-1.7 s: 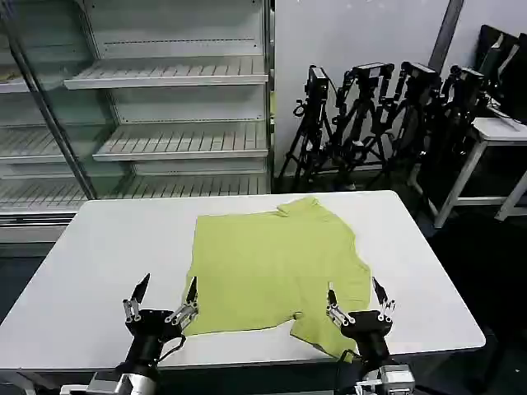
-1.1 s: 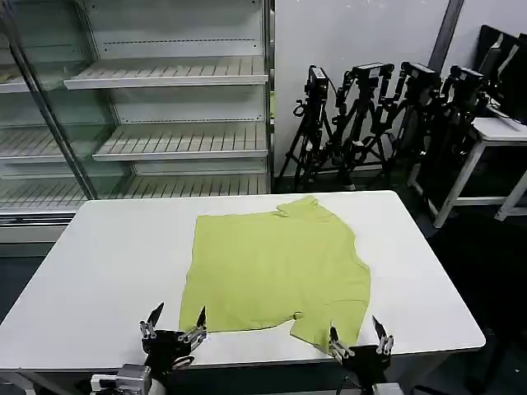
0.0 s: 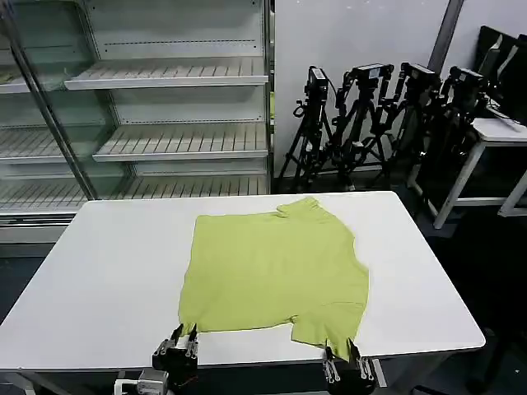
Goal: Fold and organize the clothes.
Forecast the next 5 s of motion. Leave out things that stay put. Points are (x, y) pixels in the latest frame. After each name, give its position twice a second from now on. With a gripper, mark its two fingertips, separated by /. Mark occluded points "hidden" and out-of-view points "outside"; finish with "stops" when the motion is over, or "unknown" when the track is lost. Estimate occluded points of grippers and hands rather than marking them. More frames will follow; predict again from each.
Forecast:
lime green T-shirt: (278, 271) (275, 277) (274, 274) (274, 265) (272, 260) stops
robot's left gripper: (190, 327)/(190, 327) (184, 324)/(185, 324) (174, 313)/(175, 313) (177, 297)/(177, 297) (182, 287)/(183, 287) (183, 277)/(184, 277) (185, 268)/(186, 268) (170, 265)/(200, 273) (168, 282)/(199, 289) (172, 286)/(201, 290) (190, 284)/(191, 284)
robot's right gripper: (337, 346)/(337, 346) (338, 344)/(338, 344) (352, 316)/(352, 316) (350, 286)/(350, 286) (345, 267)/(345, 267) (340, 258)/(340, 258) (339, 255)/(339, 255) (322, 263)/(350, 253) (334, 277)/(364, 269) (338, 294)/(368, 289) (349, 293)/(350, 292)

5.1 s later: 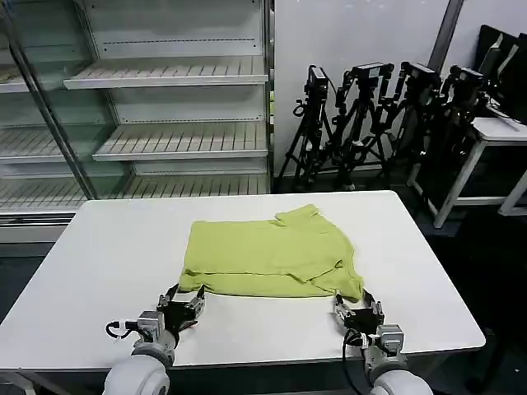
lime green T-shirt: (273, 258) (275, 257) (278, 259) (276, 268) (272, 285) (269, 293) stops
robot's left gripper: (191, 284)/(193, 285) (193, 287)/(194, 287) (192, 288)/(193, 288) (187, 299)/(189, 299) (158, 326)/(191, 325) (134, 319)/(172, 319) (132, 287)/(169, 286) (158, 260)/(189, 262) (170, 246)/(197, 249) (182, 248)/(182, 248) (184, 257)/(185, 257)
robot's right gripper: (349, 293)/(349, 293) (349, 294)/(349, 294) (352, 296)/(352, 296) (355, 304)/(355, 304) (338, 324)/(370, 320) (345, 314)/(380, 309) (341, 277)/(375, 272) (321, 243)/(349, 238) (300, 227)/(325, 223) (289, 225)/(312, 221) (298, 228)/(298, 228)

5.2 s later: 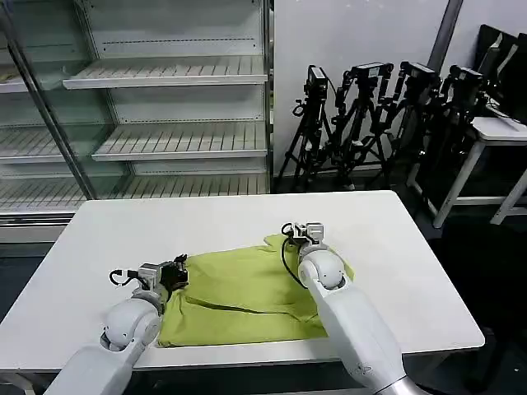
lime green T-shirt: (266, 295) (265, 296) (265, 296) (265, 297) (265, 302) (266, 308) (267, 309) (267, 309) (269, 309) (270, 310) (256, 310)
robot's left gripper: (185, 258)/(185, 258) (184, 254)/(185, 255) (177, 246)/(178, 246) (179, 257)/(179, 257) (176, 281)/(176, 281) (160, 288)/(191, 298) (159, 293)/(191, 296) (167, 302)/(197, 300) (184, 305)/(186, 304) (185, 305)/(186, 304) (159, 292)/(161, 292)
robot's right gripper: (297, 229)/(297, 229) (299, 220)/(299, 220) (310, 208)/(310, 208) (320, 229)/(320, 229) (327, 263)/(327, 263) (313, 281)/(342, 276) (318, 291)/(349, 287) (325, 302)/(357, 300) (332, 304)/(365, 303) (335, 303)/(367, 304) (344, 299)/(378, 301)

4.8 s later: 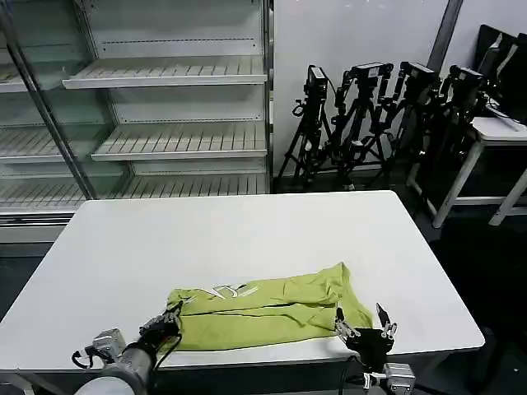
lime green T-shirt: (268, 312) (238, 307) (208, 303) (236, 302) (240, 304) (240, 305) (240, 305) (240, 305) (241, 305) stops
robot's left gripper: (177, 302)/(179, 301) (116, 273)/(117, 273) (144, 258)/(145, 257) (217, 260)/(218, 259) (251, 276)/(271, 266) (251, 270)/(272, 262) (194, 278)/(217, 268) (181, 289)/(204, 280) (193, 293)/(215, 283) (205, 288)/(206, 287) (208, 289)/(209, 289)
robot's right gripper: (340, 301)/(373, 302) (352, 294)/(385, 296) (356, 297)/(390, 299) (367, 300)/(401, 303) (364, 298)/(399, 300) (358, 295)/(393, 296) (346, 292)/(380, 292) (350, 290)/(385, 291) (359, 293)/(395, 294) (363, 294)/(400, 296) (366, 294)/(403, 296)

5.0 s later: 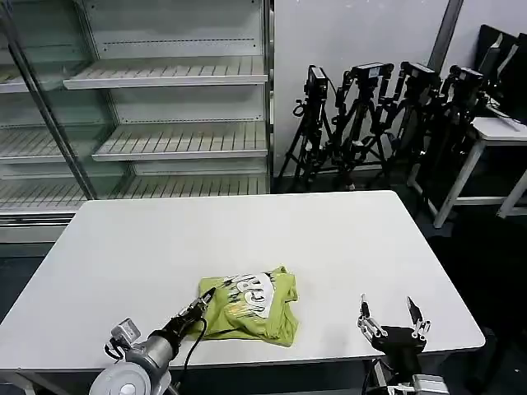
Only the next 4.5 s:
lime green T-shirt: (245, 306) (190, 288) (135, 271) (118, 270) (163, 292) (218, 292) (253, 290) (260, 289) stops
robot's left gripper: (208, 289)/(209, 289) (203, 282)/(203, 281) (130, 253)/(131, 253) (111, 236)/(112, 236) (201, 275)/(203, 275) (259, 274)/(260, 274) (287, 261)/(315, 262) (273, 263)/(301, 262) (182, 267)/(216, 266) (163, 276)/(201, 275)
robot's right gripper: (366, 294)/(403, 296) (367, 293)/(405, 295) (362, 288)/(400, 290) (363, 288)/(400, 290) (366, 293)/(403, 295) (364, 296)/(401, 297) (363, 292)/(400, 292) (347, 287)/(383, 286) (328, 278)/(364, 275) (325, 276)/(361, 273)

